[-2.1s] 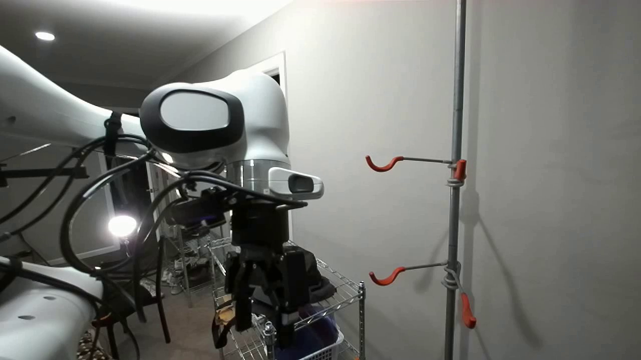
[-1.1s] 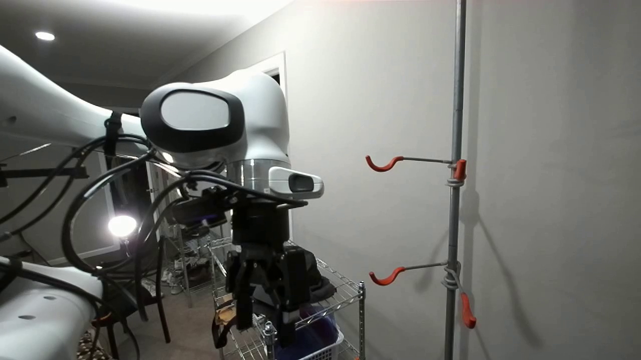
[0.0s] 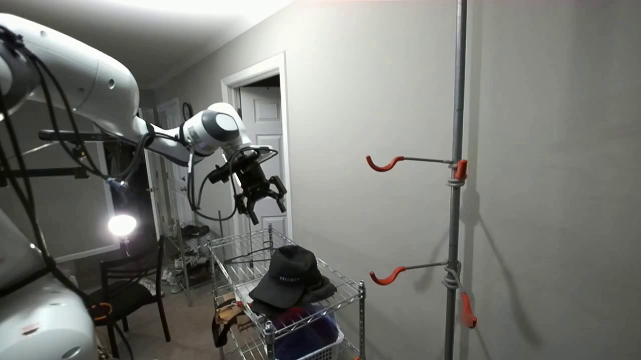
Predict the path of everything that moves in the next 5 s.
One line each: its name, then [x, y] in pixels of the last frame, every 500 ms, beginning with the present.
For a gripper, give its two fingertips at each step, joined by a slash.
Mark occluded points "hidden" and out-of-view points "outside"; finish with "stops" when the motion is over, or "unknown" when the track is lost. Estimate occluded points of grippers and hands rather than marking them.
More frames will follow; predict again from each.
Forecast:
gripper: [284, 213]/[259, 224] [291, 216]/[269, 223] [294, 224]/[272, 230] [293, 227]/[271, 232] [290, 248]/[269, 251] [282, 255]/[270, 257] [279, 257]/[277, 257] [281, 248]/[279, 248] [279, 222]/[277, 223] [284, 236]/[273, 239] [287, 251]/[268, 255]

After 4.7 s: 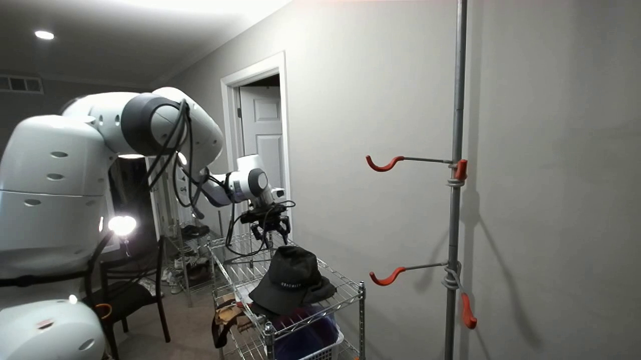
gripper: [286, 244]/[270, 247] [285, 256]/[271, 259] [280, 258]/[277, 258] [280, 251]/[279, 251] [278, 223]/[276, 224] [282, 234]/[268, 237] [281, 236]/[269, 239] [276, 238]/[274, 238] [277, 240]/[277, 240] [285, 246]/[275, 248] [285, 257]/[275, 258]

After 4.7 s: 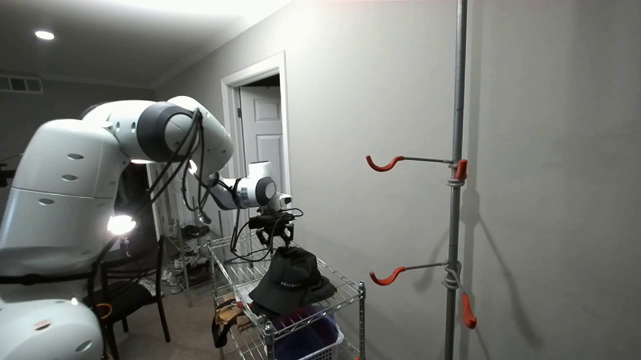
black mesh cap with white lettering: [286, 280] [286, 282] [286, 280] [289, 276] [289, 277] [289, 277] [289, 277] [289, 277] [289, 277] [290, 270] [286, 260]
gripper: [288, 250]/[273, 252] [282, 260]/[277, 260] [280, 257]/[280, 257] [282, 231]/[282, 231] [282, 225]/[280, 225] [287, 239]/[274, 241] [292, 246]/[270, 249] [288, 252]/[276, 254] [285, 255]/[283, 255] [286, 249]/[286, 249] [283, 229]/[283, 229]

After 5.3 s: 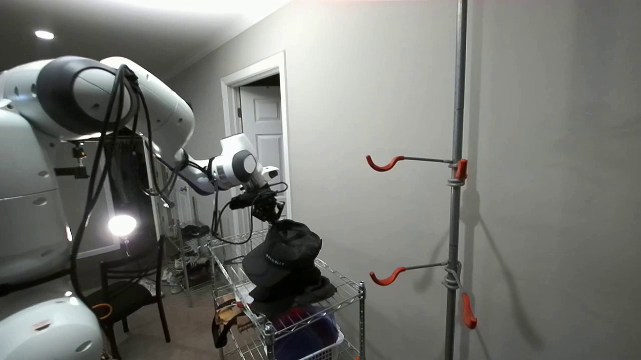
black mesh cap with white lettering: [283, 253] [283, 255] [295, 260] [312, 281] [310, 300] [334, 305] [410, 296] [451, 309] [452, 319] [444, 327] [442, 327]
gripper: [278, 228]/[277, 228] [271, 222]/[270, 222] [289, 226]/[289, 227] [310, 245]/[310, 245] [307, 271]/[306, 271] [315, 271]/[314, 271] [390, 254]/[390, 254] [435, 272]/[434, 272] [408, 270]/[407, 270] [420, 292]/[420, 292] [425, 293]/[425, 293]

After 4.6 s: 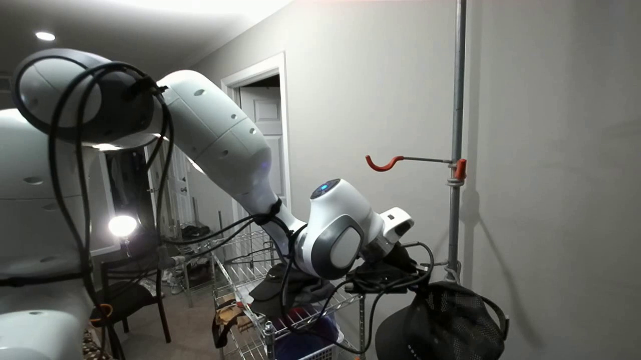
black mesh cap with white lettering: [443, 329] [442, 326] [460, 331] [479, 337] [498, 343] [472, 348] [465, 348] [473, 346] [477, 346] [469, 346] [476, 345]
gripper: [425, 296]/[424, 296] [424, 292]/[423, 292] [430, 288]/[417, 290] [434, 277]/[407, 280] [406, 257]/[379, 260] [348, 226]/[327, 234] [296, 216]/[278, 223] [298, 230]/[281, 234] [303, 244]/[284, 246] [303, 260]/[284, 261] [303, 265]/[284, 266]

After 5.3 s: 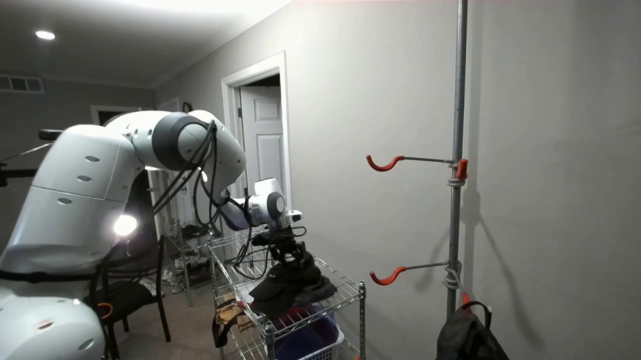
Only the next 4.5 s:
black fabric baseball cap: [286, 277] [286, 278] [291, 270] [297, 256] [304, 234] [311, 211] [327, 215] [348, 229] [377, 221] [404, 180]
gripper: [302, 269]/[287, 269] [297, 271]/[293, 271] [298, 270]/[297, 270] [301, 242]/[301, 242] [303, 218]/[303, 219] [310, 194]/[310, 194] [325, 194]/[324, 194] [344, 206]/[344, 206] [371, 196]/[371, 196] [397, 155]/[396, 155]

